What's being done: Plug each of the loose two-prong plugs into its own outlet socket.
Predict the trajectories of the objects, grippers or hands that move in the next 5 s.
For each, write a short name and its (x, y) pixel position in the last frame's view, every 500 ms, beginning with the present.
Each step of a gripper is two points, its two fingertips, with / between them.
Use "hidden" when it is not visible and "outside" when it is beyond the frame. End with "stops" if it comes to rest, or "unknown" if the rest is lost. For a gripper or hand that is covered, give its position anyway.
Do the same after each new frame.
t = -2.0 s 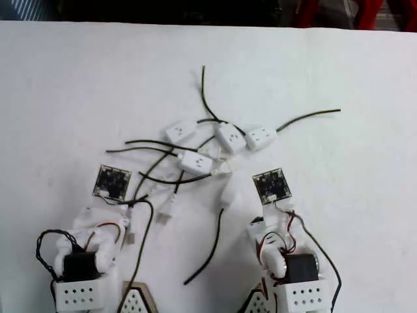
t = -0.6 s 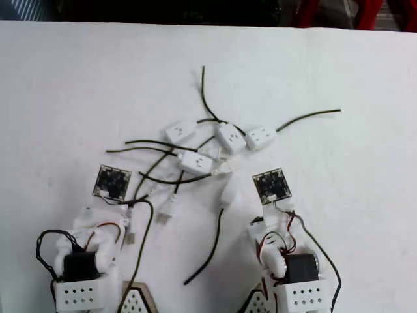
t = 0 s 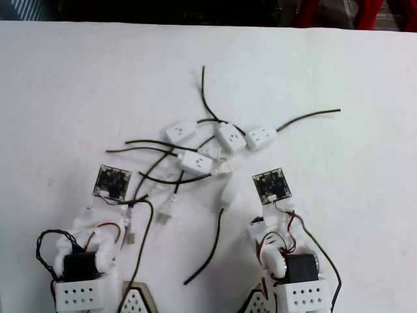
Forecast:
white two-prong plug with black cord: (222, 170) (222, 170) (222, 170) (222, 170) (222, 170) (222, 170) (220, 165) (241, 154) (258, 174) (261, 189) (261, 194)
right gripper: (253, 220)/(260, 217) (253, 220)/(260, 217) (256, 213)/(264, 207) (249, 190)/(267, 166) (214, 181)/(231, 157) (216, 178)/(227, 159) (218, 171)/(224, 161) (239, 159)/(246, 150) (256, 179)/(263, 170) (259, 194)/(267, 185) (259, 199)/(267, 190)

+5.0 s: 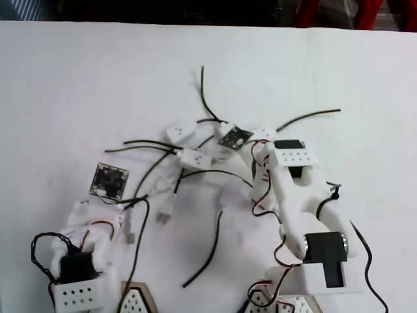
white two-prong plug with black cord: (261, 194) (268, 180) (273, 169) (294, 160) (307, 159) stops
white outlet socket with black cord: (229, 195) (229, 199) (229, 199) (229, 199) (229, 199) (228, 200) hidden hidden hidden hidden (196, 194)
left gripper: (113, 203)/(120, 204) (113, 203)/(120, 204) (118, 187)/(125, 192) (144, 172)/(162, 187) (192, 175)/(212, 196) (212, 185)/(231, 206) (203, 187)/(216, 203) (183, 181)/(194, 196) (183, 181)/(195, 197) (176, 172)/(191, 188) (174, 168)/(191, 184)
right gripper: (259, 199)/(267, 190) (263, 183)/(274, 176) (267, 171)/(279, 168) (286, 156)/(301, 161) (300, 154)/(314, 161) stops

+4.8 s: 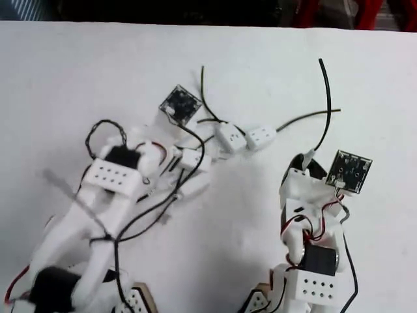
white two-prong plug with black cord: (308, 159) (308, 159) (308, 159) (260, 175) (213, 191) (204, 198) (195, 205) (197, 203) (207, 193) (211, 186) (210, 185)
white outlet socket with black cord: (193, 187) (201, 203) (204, 203) (204, 203) (204, 203) hidden hidden hidden (204, 203) stops
left gripper: (164, 158)/(183, 175) (190, 183)/(204, 198) (187, 179)/(201, 193) (153, 186)/(167, 196) (119, 192)/(134, 199) (137, 181)/(154, 189) (155, 170)/(174, 179) (155, 160)/(176, 169) (132, 160)/(153, 165) (126, 173)/(145, 177) (122, 175)/(140, 180)
right gripper: (300, 154)/(315, 161) (300, 154)/(315, 161) (300, 154)/(315, 161) (253, 172)/(266, 173) (206, 190)/(218, 185) (195, 196)/(208, 189) (185, 202)/(198, 194) (185, 199)/(198, 191) (196, 187)/(209, 183) (203, 181)/(216, 177) (202, 183)/(215, 179)

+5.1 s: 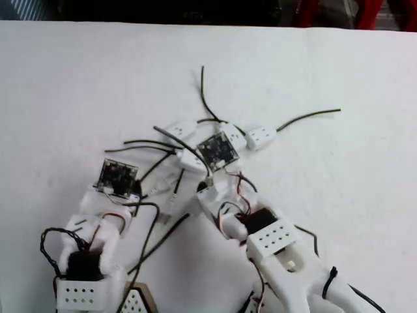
white two-prong plug with black cord: (210, 185) (214, 191) (221, 184) (219, 185) (217, 187) (214, 189) (212, 192) (218, 198) (220, 203) (214, 205) (238, 149)
white outlet socket with black cord: (204, 203) (204, 203) (204, 203) (203, 204) (202, 204) (202, 204) (202, 204) (205, 204) (205, 207) (201, 211) (215, 144)
white two-prong plug with black cord: (167, 208) (167, 208) (167, 208) (167, 208) (167, 208) (167, 208) (167, 208) (167, 208) (167, 208) (167, 208) (160, 199)
right gripper: (201, 183)/(214, 179) (206, 189)/(219, 185) (214, 183)/(226, 179) (211, 184)/(224, 180) (209, 185)/(221, 181) (206, 188)/(219, 183) (205, 190)/(217, 185) (211, 195)/(223, 191) (213, 202)/(224, 196) (208, 203)/(219, 198) (227, 145)/(241, 141)

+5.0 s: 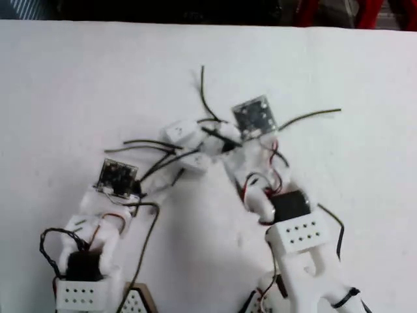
white two-prong plug with black cord: (238, 149) (264, 87) (279, 82) (285, 78) (280, 78) stops
white outlet socket with black cord: (215, 144) (243, 84) (259, 78) (268, 78) (268, 83) stops
white outlet socket with black cord: (194, 160) (194, 160) (194, 160) (194, 160) (194, 160) (194, 160) (189, 169) (185, 176) stops
right gripper: (227, 145)/(241, 141) (253, 83)/(268, 83) (271, 80)/(284, 81) (275, 78)/(292, 79) (243, 91)/(267, 87) (213, 128)/(232, 118) (199, 154)/(214, 141) (200, 168)/(210, 158) (218, 169)/(226, 161) (244, 162)/(253, 156) (265, 162)/(275, 158)

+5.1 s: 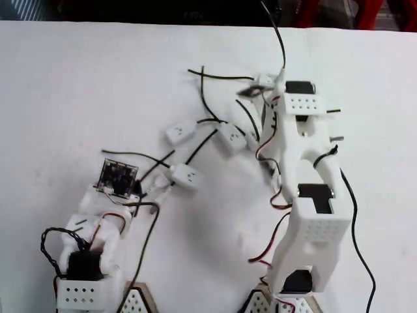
white two-prong plug with black cord: hidden hidden hidden hidden hidden hidden hidden hidden hidden (260, 190) (251, 188)
right gripper: (265, 166)/(276, 163) (268, 177)/(278, 174) (268, 177)/(279, 175) (263, 182)/(273, 179) (263, 192)/(273, 188) (264, 197)/(274, 193) (265, 201)/(275, 196) (266, 205)/(276, 199) (266, 202)/(275, 195) (261, 197)/(269, 189) (249, 194)/(256, 184)

